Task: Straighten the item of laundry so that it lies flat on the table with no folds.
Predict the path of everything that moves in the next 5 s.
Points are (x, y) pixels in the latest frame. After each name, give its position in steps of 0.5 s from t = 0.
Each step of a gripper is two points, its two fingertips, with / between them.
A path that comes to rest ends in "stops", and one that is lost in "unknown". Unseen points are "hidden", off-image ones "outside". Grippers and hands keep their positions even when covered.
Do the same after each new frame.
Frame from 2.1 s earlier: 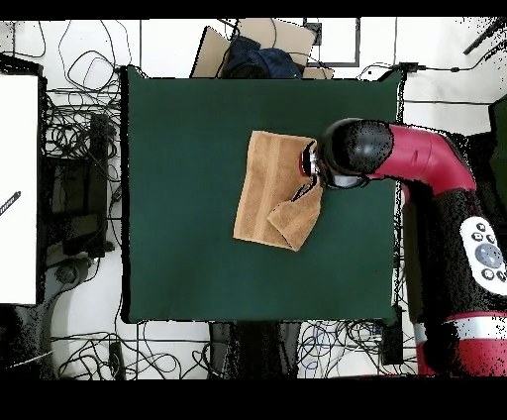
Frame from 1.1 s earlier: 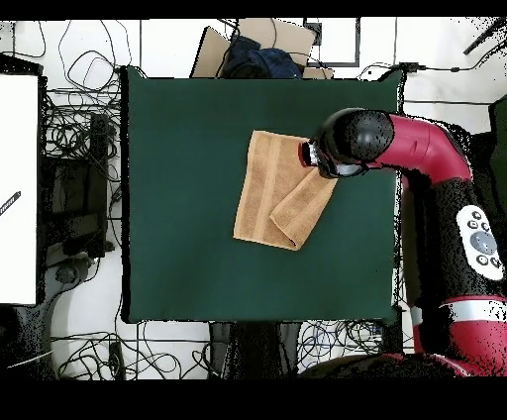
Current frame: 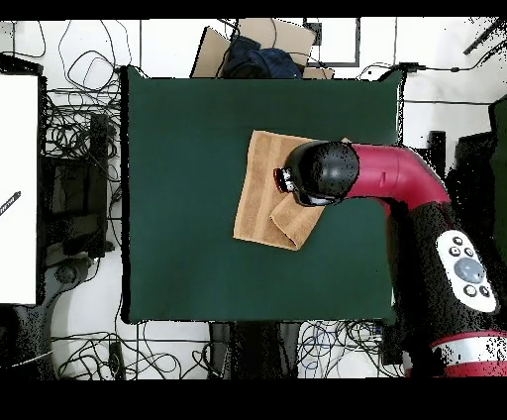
gripper: (285, 178)/(301, 172) (266, 181)/(281, 174) (259, 184)/(274, 178) (256, 189)/(271, 183) (253, 194)/(267, 188) (260, 190)/(275, 184) (274, 189)/(289, 183) (280, 191)/(295, 186) (283, 197)/(298, 192) (283, 202)/(298, 197) (276, 206)/(291, 202)

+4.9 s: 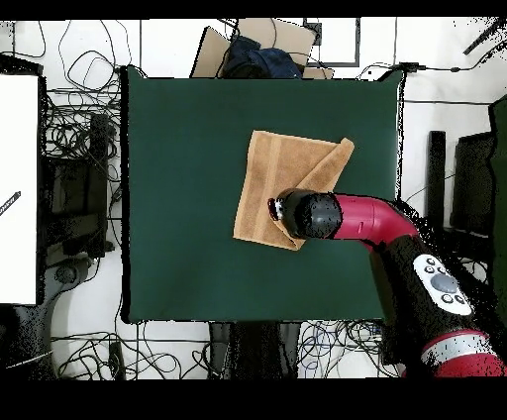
gripper: (278, 203)/(293, 198) (274, 216)/(288, 211) (271, 225)/(285, 220) (267, 230)/(281, 225) (260, 234)/(273, 230) (262, 232)/(276, 227) (273, 222)/(287, 217) (275, 218)/(290, 214) (268, 224)/(283, 220) (264, 225)/(277, 221) (264, 217)/(278, 213)

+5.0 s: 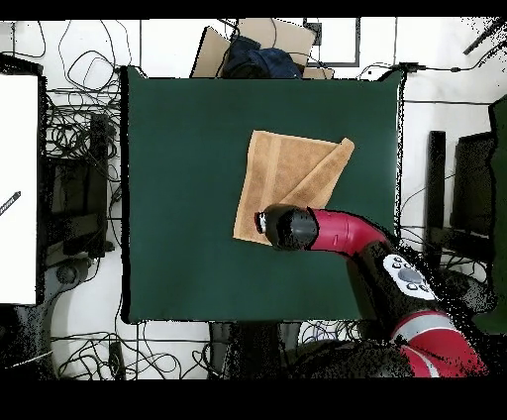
gripper: (264, 217)/(278, 213) (263, 215)/(277, 210) (262, 213)/(276, 209) (262, 213)/(276, 209) (268, 218)/(282, 214) (269, 225)/(282, 221) (268, 224)/(281, 221) (268, 224)/(281, 220) (273, 222)/(273, 222) (273, 225)/(273, 225) (280, 226)/(280, 226)

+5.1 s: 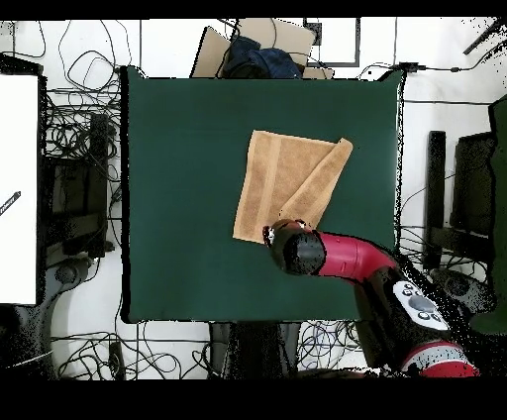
gripper: (281, 227)/(281, 227) (289, 226)/(289, 226) (307, 231)/(307, 231) (309, 231)/(309, 231) (297, 232)/(312, 229) (288, 227)/(303, 223) (277, 231)/(291, 227) (268, 242)/(281, 238) (263, 247)/(277, 243) (269, 241)/(283, 237) (275, 234)/(289, 230)

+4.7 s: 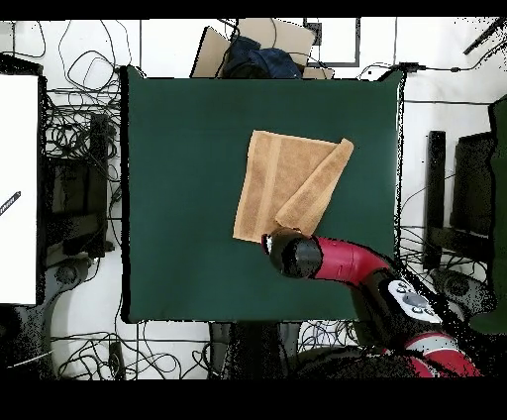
gripper: (272, 237)/(286, 233) (277, 232)/(292, 228) (281, 228)/(296, 224) (282, 226)/(297, 223) (283, 227)/(298, 224) (287, 227)/(302, 224) (288, 228)/(303, 225) (287, 229)/(302, 226) (281, 233)/(295, 230) (280, 232)/(294, 230) (287, 229)/(293, 228)

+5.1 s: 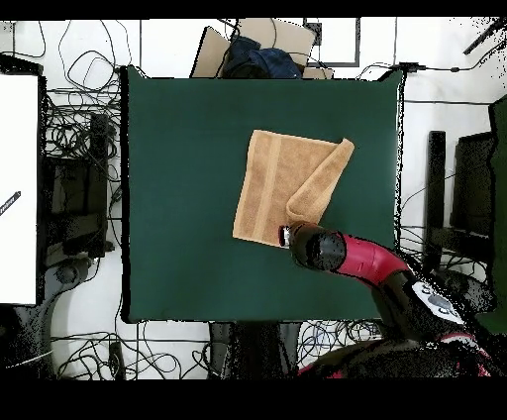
gripper: (288, 229)/(293, 228) (292, 228)/(292, 228) (293, 228)/(293, 228) (296, 224)/(296, 224) (297, 224)/(297, 224) (291, 223)/(306, 221) (291, 223)/(306, 221) (286, 223)/(301, 220) (275, 223)/(290, 220) (268, 229)/(282, 226) (266, 233)/(273, 232)

